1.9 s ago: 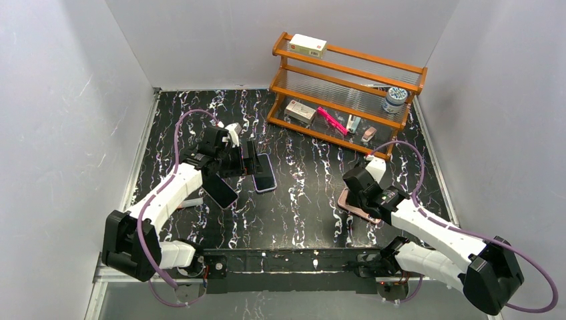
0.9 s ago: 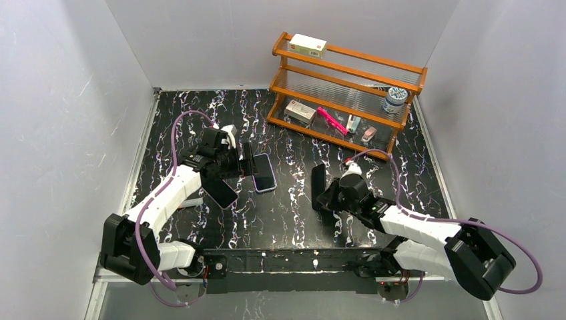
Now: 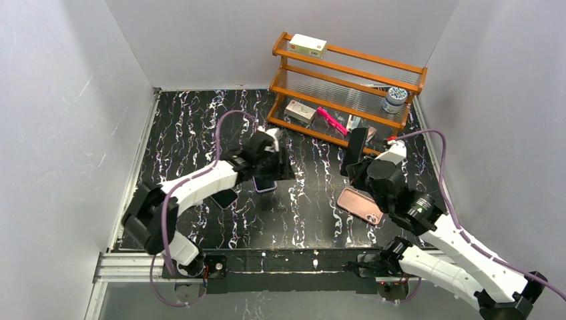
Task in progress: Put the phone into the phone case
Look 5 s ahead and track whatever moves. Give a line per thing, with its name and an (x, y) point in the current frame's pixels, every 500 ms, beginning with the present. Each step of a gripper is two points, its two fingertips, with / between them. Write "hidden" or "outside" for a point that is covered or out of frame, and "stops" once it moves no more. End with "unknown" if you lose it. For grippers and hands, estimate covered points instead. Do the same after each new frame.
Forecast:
black phone: (354, 152) (375, 155) (385, 158) (388, 160) (384, 164) (374, 170) (368, 172) (368, 171) (370, 171) (368, 172) (360, 174)
pink phone case: (360, 206) (360, 206) (360, 206) (361, 206) (346, 203) (315, 205) (302, 211) (302, 211) (302, 211) (302, 208) (300, 201)
robot's left gripper: (284, 178)/(295, 176) (327, 188)/(336, 189) (341, 194)/(348, 196) (340, 194)/(344, 195) (330, 194)/(330, 194) (288, 200)/(288, 200) (288, 194)/(304, 198) (290, 194)/(302, 203) (292, 196)/(301, 204) (293, 201)/(296, 203) (290, 196)/(290, 196)
robot's right gripper: (349, 167)/(350, 168) (368, 170)/(369, 171) (377, 174)/(378, 174) (380, 176)/(381, 176) (377, 178)/(378, 179) (366, 186)/(367, 186) (362, 187)/(363, 188) (363, 187)/(364, 187) (364, 186)/(365, 187) (364, 186)/(365, 187) (358, 188)/(359, 189)

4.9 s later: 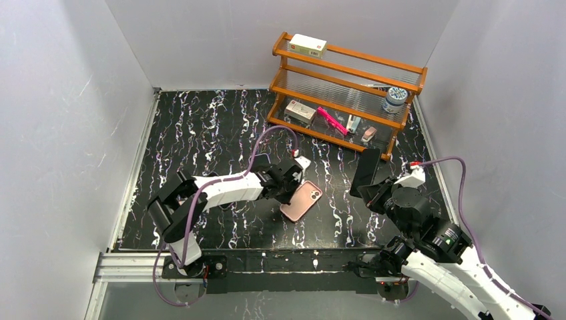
black phone: (364, 172) (333, 186) (313, 188) (304, 191) (300, 193) stops
robot's left gripper: (290, 198)/(290, 198) (286, 200)/(287, 200) (277, 188)/(291, 182) (274, 185)/(292, 177) (280, 194)/(290, 189) (283, 196)/(291, 192) (288, 198)/(294, 195) (290, 200)/(294, 199) (289, 199)/(294, 197) stops
robot's right gripper: (360, 188)/(361, 188) (332, 201)/(333, 201) (315, 201)/(316, 202) (305, 202)/(306, 202) (301, 204)/(302, 205) (302, 207)/(308, 209) (301, 206)/(304, 207) (300, 207)/(306, 209) (307, 197)/(317, 199) (309, 194)/(312, 195) (307, 194)/(308, 194)

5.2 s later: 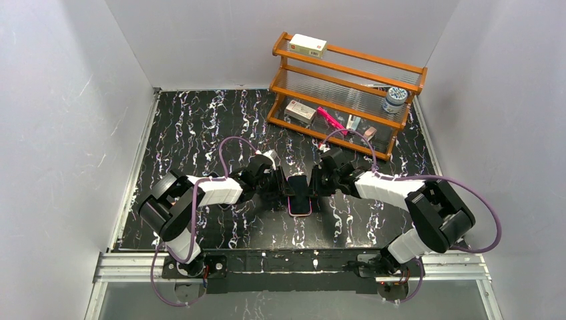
black phone: (299, 194) (299, 194) (297, 195) (296, 195) (295, 194) (295, 195) (294, 186) (293, 175) (293, 175) (294, 177) (293, 187)
pink phone case: (299, 195) (299, 195) (297, 195) (296, 195) (295, 195) (295, 195) (294, 186) (293, 175) (293, 175) (294, 178) (293, 187)
robot's left gripper: (289, 196)/(294, 194) (289, 197)/(294, 195) (288, 199)/(291, 198) (288, 200)/(290, 199) (286, 201)/(290, 199) (288, 201)/(291, 200) (274, 190)/(287, 183) (289, 178)/(292, 174) (292, 174)/(292, 174) (292, 175)/(292, 175) (292, 189)/(292, 189)
robot's right gripper: (305, 194)/(309, 194) (301, 194)/(315, 196) (295, 188)/(307, 193) (295, 190)/(304, 196) (299, 193)/(300, 194) (299, 194)/(301, 196) (299, 185)/(299, 185) (299, 176)/(300, 176) (298, 186)/(300, 187) (301, 196)/(301, 196) (300, 187)/(304, 187)

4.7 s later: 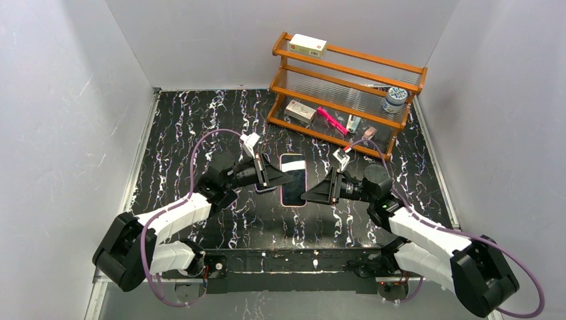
black phone: (294, 180) (292, 192) (292, 194) (291, 193) (291, 193) (292, 184) (296, 174) (300, 180) (303, 184) (306, 188) (310, 188)
pink phone case: (294, 180) (292, 192) (292, 194) (291, 193) (291, 193) (292, 184) (296, 174) (300, 180) (303, 184) (306, 188) (310, 189)
robot's left gripper: (292, 180)/(292, 179) (291, 193)/(291, 193) (290, 193)/(291, 193) (290, 194)/(291, 194) (289, 193)/(290, 193) (291, 185)/(291, 185) (295, 174)/(295, 173) (285, 181)/(292, 177) (258, 179)/(278, 177) (250, 182)/(272, 181) (251, 177)/(272, 176)
robot's right gripper: (302, 195)/(303, 197) (299, 182)/(303, 181) (302, 180)/(302, 180) (300, 180)/(303, 179) (300, 177)/(301, 177) (302, 177)/(307, 178) (302, 187)/(303, 188) (305, 192)/(306, 193) (307, 194)/(308, 194) (307, 193)/(314, 197) (314, 181)/(318, 182)

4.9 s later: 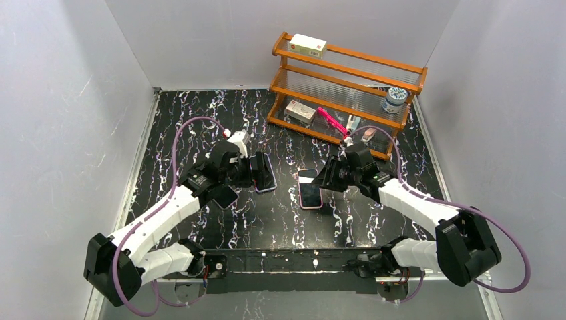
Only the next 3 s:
robot's left gripper: (251, 177)/(273, 176) (250, 177)/(271, 176) (248, 177)/(270, 176) (247, 176)/(269, 175) (240, 169)/(263, 167) (232, 151)/(256, 148) (226, 150)/(250, 147)
robot's right gripper: (312, 182)/(320, 185) (304, 172)/(304, 172) (301, 175)/(301, 175) (302, 168)/(302, 168) (305, 168)/(306, 168) (314, 148)/(333, 148) (322, 152)/(342, 153)

